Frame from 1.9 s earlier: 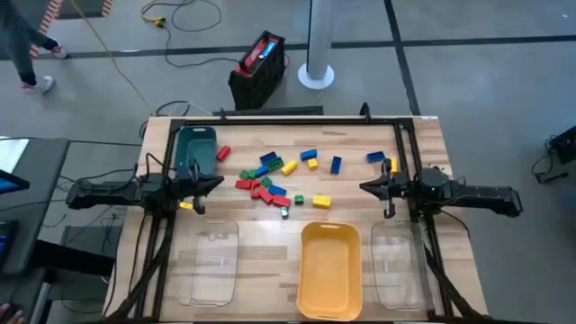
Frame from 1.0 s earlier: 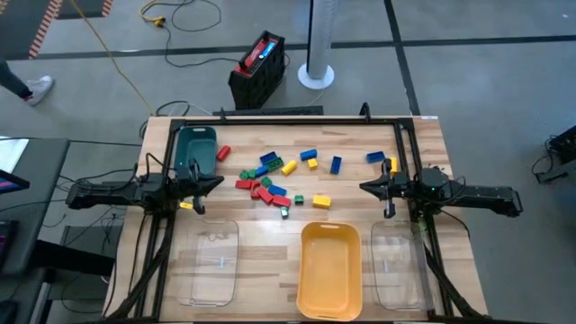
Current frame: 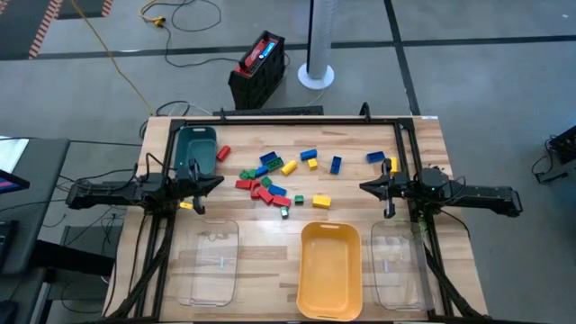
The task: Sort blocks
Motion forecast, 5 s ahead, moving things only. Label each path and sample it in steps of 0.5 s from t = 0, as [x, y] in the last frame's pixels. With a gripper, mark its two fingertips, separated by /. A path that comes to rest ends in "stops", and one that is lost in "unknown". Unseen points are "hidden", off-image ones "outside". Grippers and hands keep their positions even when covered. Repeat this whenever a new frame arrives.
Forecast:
robot's left gripper: [226, 180]/[226, 180] [226, 180]/[226, 180] [226, 180]/[226, 180] [225, 182]/[225, 182] [224, 187]/[224, 189] [221, 172]/[223, 180] [222, 174]/[225, 183] [224, 175]/[227, 183] [220, 169]/[223, 177] [226, 167]/[230, 175] [235, 173]/[239, 181]
robot's right gripper: [359, 188]/[359, 186] [359, 188]/[359, 186] [365, 181]/[365, 179] [364, 179]/[364, 177] [366, 171]/[366, 169] [344, 182]/[344, 180] [331, 179]/[332, 177] [327, 182]/[329, 167] [332, 173]/[336, 156] [313, 172]/[316, 155] [304, 173]/[306, 157]

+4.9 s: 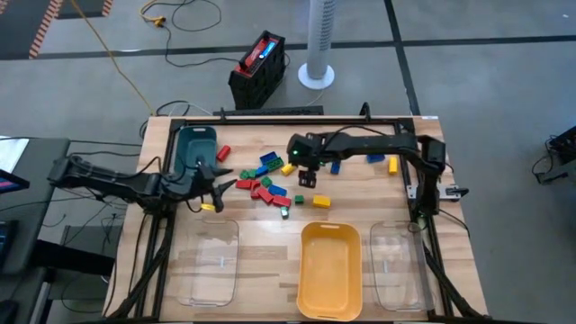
blue rectangular block: [336, 165] [336, 165] [336, 165] hidden hidden hidden hidden hidden [330, 192] [330, 247] [325, 257]
robot's left gripper: [234, 171]/[238, 180] [235, 179]/[238, 187] [236, 181]/[239, 189] stops
robot's right gripper: [301, 174]/[304, 157] [326, 167]/[331, 152] [332, 165]/[344, 154] [328, 166]/[342, 158] [326, 174]/[340, 165] [333, 173]/[347, 164] [334, 176]/[347, 168] [339, 173]/[343, 169] [333, 199]/[334, 193] [335, 254]/[334, 247] [330, 263]/[327, 247]

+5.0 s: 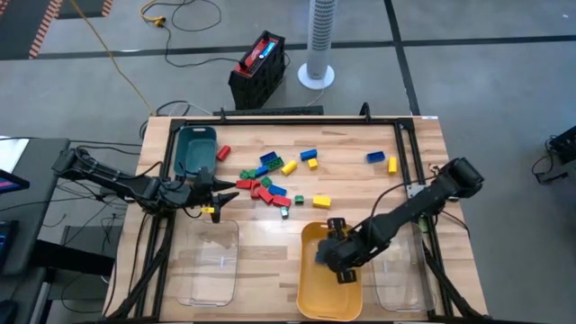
blue rectangular block: [375, 157] [375, 157] [375, 157] [375, 157] hidden hidden hidden [336, 150] [331, 148] stops
robot's right gripper: [330, 263]/[327, 247] [343, 205]/[346, 188] [368, 170]/[371, 156] [369, 160]/[372, 147] [370, 165]/[376, 153] [372, 158]/[383, 151] [366, 164]/[377, 157] [348, 167]/[358, 159] [331, 166]/[340, 157] [371, 165]/[384, 160] [384, 167]/[398, 166]

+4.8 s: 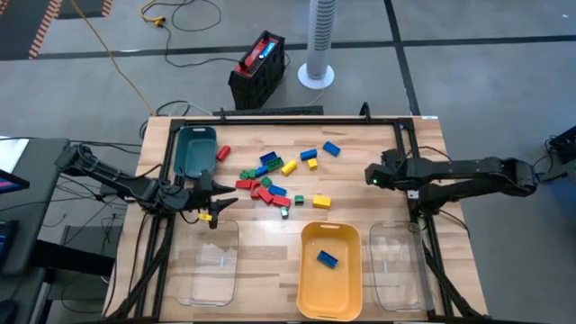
long yellow block: hidden hidden hidden hidden [360, 175] [363, 205] [384, 234] hidden hidden [380, 259] [380, 259]
robot's right gripper: [380, 167]/[394, 165] [386, 166]/[399, 166] [384, 166]/[397, 165] [387, 168]/[392, 167] [363, 179]/[368, 176] [350, 213]/[352, 207] [394, 242]/[397, 237] [391, 258]/[394, 252] [380, 260]/[384, 253] [381, 264]/[388, 253] [359, 213]/[365, 203]

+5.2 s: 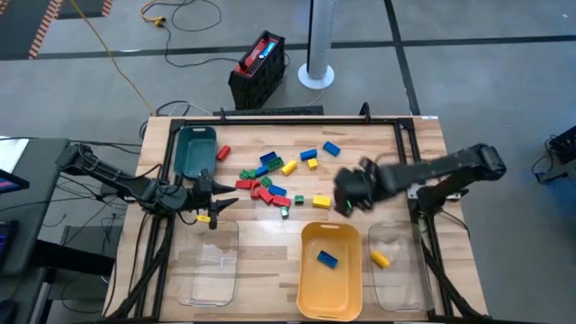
robot's right gripper: [340, 188]/[346, 178] [325, 165]/[331, 156] [295, 192]/[299, 180] [290, 190]/[295, 179] [308, 171]/[318, 163] [309, 163]/[320, 158] [307, 163]/[320, 158] [306, 167]/[317, 161] [306, 170]/[317, 165] [309, 169]/[315, 165] [319, 171]/[322, 169]

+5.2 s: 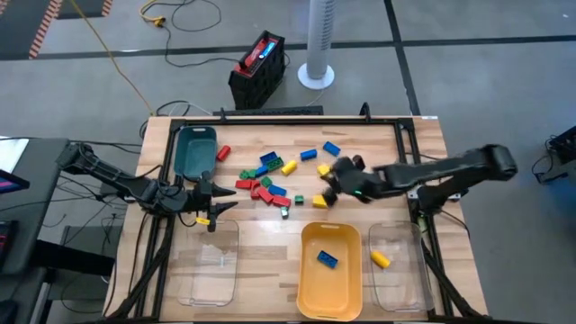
small yellow block: [324, 170] [365, 235] [400, 243] hidden hidden [400, 268] stops
robot's left gripper: [237, 193]/[238, 202] [237, 193]/[239, 202] [237, 193]/[239, 202] [237, 193]/[239, 202] [237, 194]/[238, 203] [237, 194]/[238, 203] [237, 195]/[238, 204] [237, 195]/[238, 204] [237, 193]/[239, 202] [246, 189]/[248, 198] [268, 192]/[267, 201]
robot's right gripper: [322, 179]/[325, 176] [370, 243]/[370, 238] [402, 249]/[404, 246] [408, 260]/[412, 256] [402, 272]/[405, 268] [402, 277]/[408, 268] [402, 272]/[408, 264] [373, 232]/[378, 226] [355, 210]/[359, 203] [342, 184]/[347, 177] [340, 184]/[345, 176]

